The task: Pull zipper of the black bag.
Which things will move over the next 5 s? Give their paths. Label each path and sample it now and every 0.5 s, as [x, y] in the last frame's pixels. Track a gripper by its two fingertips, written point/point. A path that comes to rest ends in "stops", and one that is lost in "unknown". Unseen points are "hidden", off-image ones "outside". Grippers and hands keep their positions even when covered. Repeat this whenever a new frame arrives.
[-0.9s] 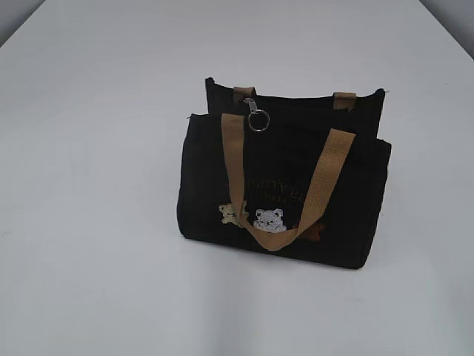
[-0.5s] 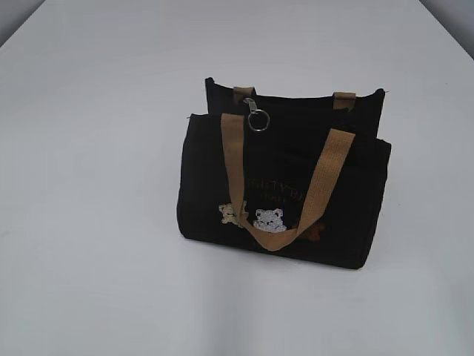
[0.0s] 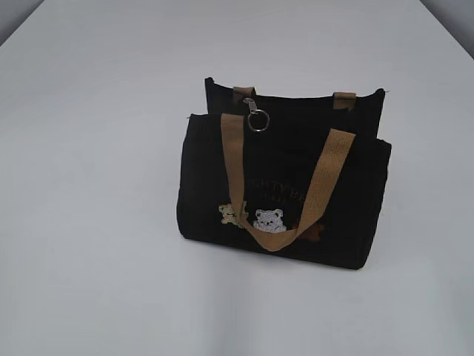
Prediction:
silver zipper pull with ring: [257, 116] [257, 116] [257, 116] [258, 115] [259, 113] [259, 113] [261, 113] [280, 103] [363, 111] [367, 125] [360, 126]
robot's left gripper: outside [64, 96]/[80, 111] [172, 145]/[183, 167] [218, 158]/[220, 162] [218, 158]/[220, 162] [219, 158]/[220, 162] [219, 159]/[220, 163] [219, 158]/[220, 162] [220, 157]/[222, 161] [193, 148]/[206, 161] [55, 168]/[75, 174]
robot's right gripper: outside outside outside outside [343, 80]/[359, 63] [256, 115]/[267, 95] [259, 117]/[263, 109] [277, 100]/[277, 100] [406, 104]/[406, 104] [366, 125]/[386, 128] outside

